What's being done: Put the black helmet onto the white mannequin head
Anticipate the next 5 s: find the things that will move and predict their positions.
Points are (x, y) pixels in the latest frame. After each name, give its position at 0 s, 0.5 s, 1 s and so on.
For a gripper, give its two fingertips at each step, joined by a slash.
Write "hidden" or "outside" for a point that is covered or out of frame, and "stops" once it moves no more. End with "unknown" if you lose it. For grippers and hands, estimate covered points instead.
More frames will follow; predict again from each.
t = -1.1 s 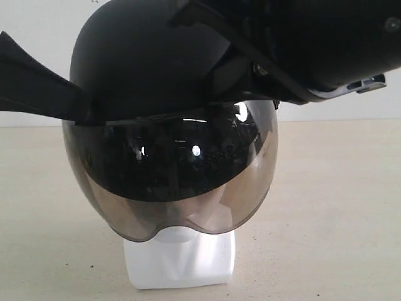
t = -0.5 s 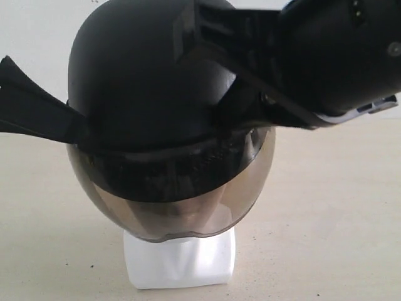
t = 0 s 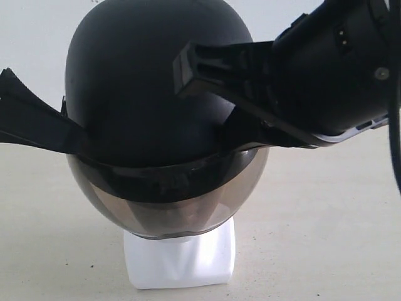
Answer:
robot's left gripper: (87, 131)/(88, 132) (88, 146)/(89, 146) (31, 106)/(31, 107) outside outside outside outside outside outside outside outside
robot's right gripper: (192, 153)/(192, 153) (205, 163)/(205, 163) (232, 134)/(232, 134) outside outside stops

